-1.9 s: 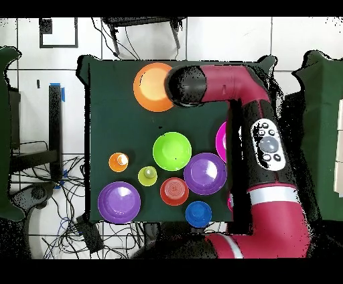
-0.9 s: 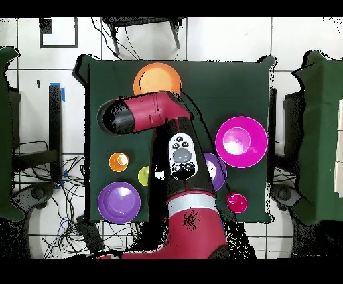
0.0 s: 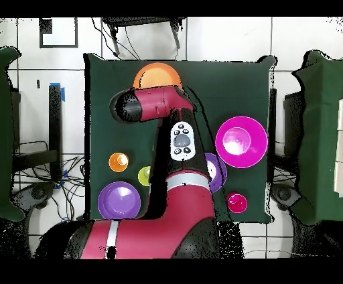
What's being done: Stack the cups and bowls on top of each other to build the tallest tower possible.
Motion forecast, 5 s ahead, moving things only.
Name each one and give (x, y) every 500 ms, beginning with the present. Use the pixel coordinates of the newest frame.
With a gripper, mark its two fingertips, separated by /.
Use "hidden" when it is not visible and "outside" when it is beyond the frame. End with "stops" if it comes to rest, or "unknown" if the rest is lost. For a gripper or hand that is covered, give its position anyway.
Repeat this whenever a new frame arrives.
orange bowl: (158, 87) (158, 87) (158, 87) (158, 87) (158, 86) (159, 85) (162, 84) (164, 85) (167, 86) (170, 84) (173, 82)
gripper: (143, 94)/(153, 98) (140, 84)/(149, 89) (141, 80)/(151, 84) (145, 81)/(154, 86) (146, 81)/(155, 86) (146, 78)/(156, 83) (149, 77)/(158, 82) (151, 79)/(160, 84) (154, 81)/(163, 85) (158, 78)/(167, 83) (161, 75)/(170, 80)

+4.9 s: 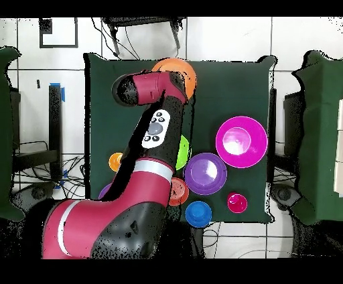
orange bowl: (173, 82) (174, 82) (176, 83) (179, 85) (181, 87) stops
gripper: (161, 75)/(170, 80) (162, 75)/(171, 80) (164, 76)/(173, 80) (169, 81)/(177, 86) (179, 89)/(187, 96) (179, 92)/(186, 99) (173, 92)/(181, 99) (180, 99)/(188, 106) (182, 108)/(191, 115) (177, 120)/(185, 126) (167, 130)/(176, 136)

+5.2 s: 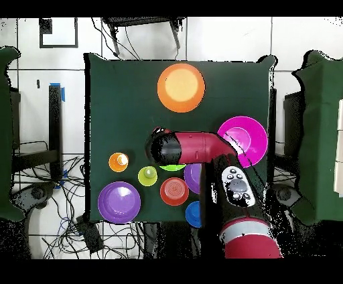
gripper: (163, 135)/(173, 141) (161, 142)/(171, 147) (180, 134)/(189, 140) (200, 122)/(208, 129) (207, 109)/(215, 116) (212, 106)/(219, 113) (218, 108)/(226, 115) (218, 108)/(225, 115) (225, 111)/(233, 117) (234, 116)/(241, 123) (230, 122)/(238, 128)

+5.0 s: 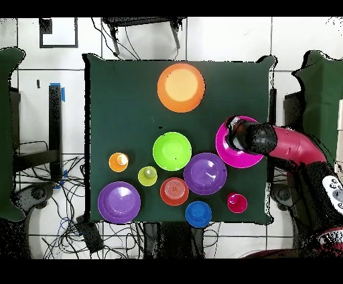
large pink bowl: (242, 142) (242, 139) (242, 139) (242, 139) (242, 139) (233, 140) (237, 136) (237, 136) (238, 135) (235, 132) (232, 130)
gripper: (230, 122)/(238, 128) (226, 122)/(233, 129) (222, 118)/(229, 125) (220, 116)/(228, 123) (214, 121)/(221, 127) (212, 124)/(213, 126) (212, 124)/(214, 125) (212, 124)/(214, 125) (214, 122)/(216, 123) (214, 120)/(214, 120) (210, 118)/(210, 118)

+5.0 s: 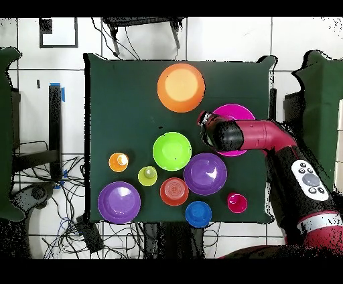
large pink bowl: (232, 130) (233, 130) (234, 126) (231, 123) (230, 124) (228, 126) (227, 126) (229, 125) (232, 125) (235, 124) (228, 123)
gripper: (210, 118)/(210, 118) (211, 117)/(212, 117) (218, 113)/(218, 113) (216, 112)/(216, 112) (213, 113)/(213, 113) (203, 118)/(203, 118) (197, 116)/(205, 119) (201, 122)/(210, 125) (209, 121)/(211, 122) (214, 119)/(214, 119) (208, 114)/(208, 114)

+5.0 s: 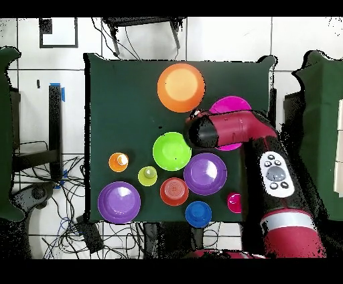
large pink bowl: (228, 123) (211, 115) (198, 96) (193, 83) (195, 84) (193, 84) (187, 83) (182, 80) (183, 80) (187, 83) (186, 81)
gripper: (209, 115)/(209, 115) (193, 104)/(193, 104) (180, 83)/(180, 83) (177, 66)/(177, 66) (179, 67)/(179, 67) (177, 71)/(177, 71) (169, 71)/(169, 71) (164, 65)/(164, 65) (167, 65)/(167, 65) (171, 67)/(171, 67) (172, 66)/(172, 66)

